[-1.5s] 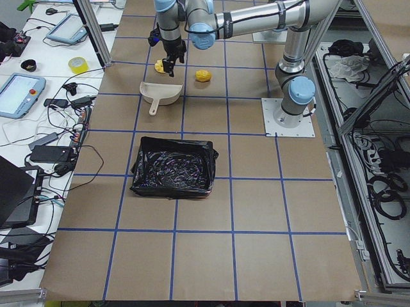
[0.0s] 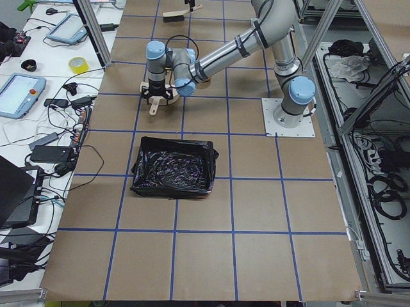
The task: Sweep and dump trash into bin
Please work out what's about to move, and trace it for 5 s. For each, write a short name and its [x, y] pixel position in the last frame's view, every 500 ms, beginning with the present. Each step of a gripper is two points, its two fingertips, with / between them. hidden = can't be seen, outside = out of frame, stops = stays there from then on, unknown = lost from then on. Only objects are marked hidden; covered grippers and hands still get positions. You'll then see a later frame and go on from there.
hand brush with black bristles: [179, 15] [179, 15] [179, 15] [179, 16] [179, 17] [181, 16] [183, 15] [180, 21] [176, 29] [173, 37] [173, 48]
robot's left gripper: [150, 103]/[167, 104] [149, 106]/[166, 107] [152, 107]/[168, 107] [153, 106]/[167, 106] [158, 107]/[161, 107] stops
robot's right gripper: [192, 13]/[187, 6] [196, 16]/[191, 9] [196, 14]/[195, 12] [195, 13]/[194, 12] [195, 15]/[194, 12] [196, 16]/[194, 12] [198, 15]/[196, 13] [196, 12]/[195, 10] [192, 25]/[192, 23] [188, 40]/[188, 38] [184, 50]/[184, 48]

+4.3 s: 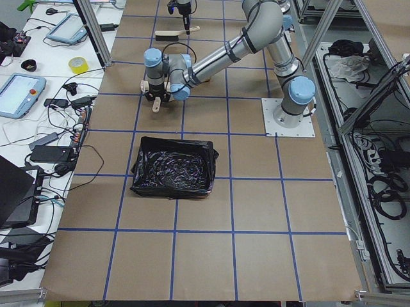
beige dustpan: [160, 92] [160, 92] [160, 92] [160, 92] [160, 93] [161, 92] [161, 91] [172, 92] [185, 93] [192, 94] [193, 93]
hand brush with black bristles: [174, 34] [173, 45] [173, 55] [172, 62] [172, 70] [171, 62] [171, 49] [187, 50] [206, 54] [217, 60] [218, 66]
pale croissant: hidden hidden hidden hidden [149, 87] [149, 86] [149, 86] [160, 87] [173, 88] [180, 88] [181, 87]
robot's left gripper: [159, 105]/[160, 105] [159, 104]/[160, 105] [158, 105]/[160, 105] [159, 105]/[161, 105] [159, 105]/[161, 105] [159, 105]/[161, 105] [159, 104]/[161, 104] [169, 107]/[170, 107] [185, 107]/[187, 107] [192, 107]/[194, 107] [192, 107]/[194, 107]
robot's right gripper: [189, 35]/[189, 33] [185, 48]/[185, 45] [182, 57]/[182, 55] [180, 70]/[181, 68] [181, 80]/[182, 77] [183, 72]/[184, 70] [184, 52]/[185, 50] [203, 48]/[204, 46] [221, 54]/[221, 51] [229, 62]/[229, 60] [230, 68]/[231, 65]

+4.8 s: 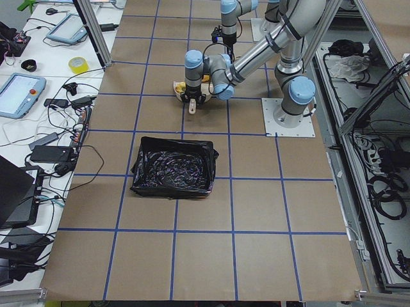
beige dustpan: [193, 93] [193, 93] [193, 93] [189, 95] [182, 99] [170, 107] [158, 116] [164, 133] [173, 152] [178, 164] [174, 159]
hand brush with black bristles: [219, 64] [216, 69] [213, 73] [205, 62] [195, 46] [183, 30] [172, 13] [171, 11] [173, 12] stops
yellow sponge piece: hidden hidden hidden hidden hidden hidden [156, 119] [161, 134] [168, 152] [173, 167] [177, 175]
pale croissant: [181, 87] [181, 87] [181, 87] [178, 89] [170, 94] [157, 105] [144, 116] [156, 131] [173, 147] [184, 159] hidden
orange-yellow bread roll: [203, 76] [202, 82] [201, 88] [197, 91] [188, 94] [169, 101] [149, 107] [152, 126] [158, 147] [167, 163] [183, 169]
robot's left gripper: [192, 107]/[194, 107] [192, 107]/[194, 107] [192, 107]/[193, 107] [191, 108]/[192, 108] [182, 108]/[184, 108] [172, 106]/[173, 106] [169, 127]/[171, 127] [176, 162]/[178, 161] [182, 180]/[184, 180] [170, 175]/[173, 175] [165, 166]/[167, 166]
robot's right gripper: [231, 65]/[231, 63] [228, 75]/[229, 73] [224, 81]/[225, 79] [220, 74]/[221, 72] [211, 46]/[211, 43] [194, 19]/[194, 17] [186, 11]/[186, 9] [184, 13]/[184, 11] [187, 13]/[187, 11] [188, 14]/[188, 12] [189, 15]/[189, 13]

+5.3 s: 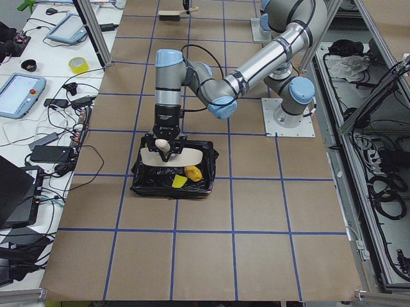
beige dustpan: [171, 156] [167, 125] [160, 100] [156, 90] [156, 93] stops
robot's left gripper: [164, 164]/[167, 164] [156, 140]/[159, 141] [152, 109]/[154, 110] [150, 105]/[152, 105] [150, 106]/[152, 106] [152, 107]/[154, 108] [153, 107]/[158, 108] [148, 98]/[163, 98] [152, 81]/[167, 76] [164, 64]/[177, 54] [177, 54]/[186, 42]
robot's right gripper: [189, 16]/[189, 14] [189, 16]/[189, 13] [186, 11]/[187, 7] outside outside outside outside stops

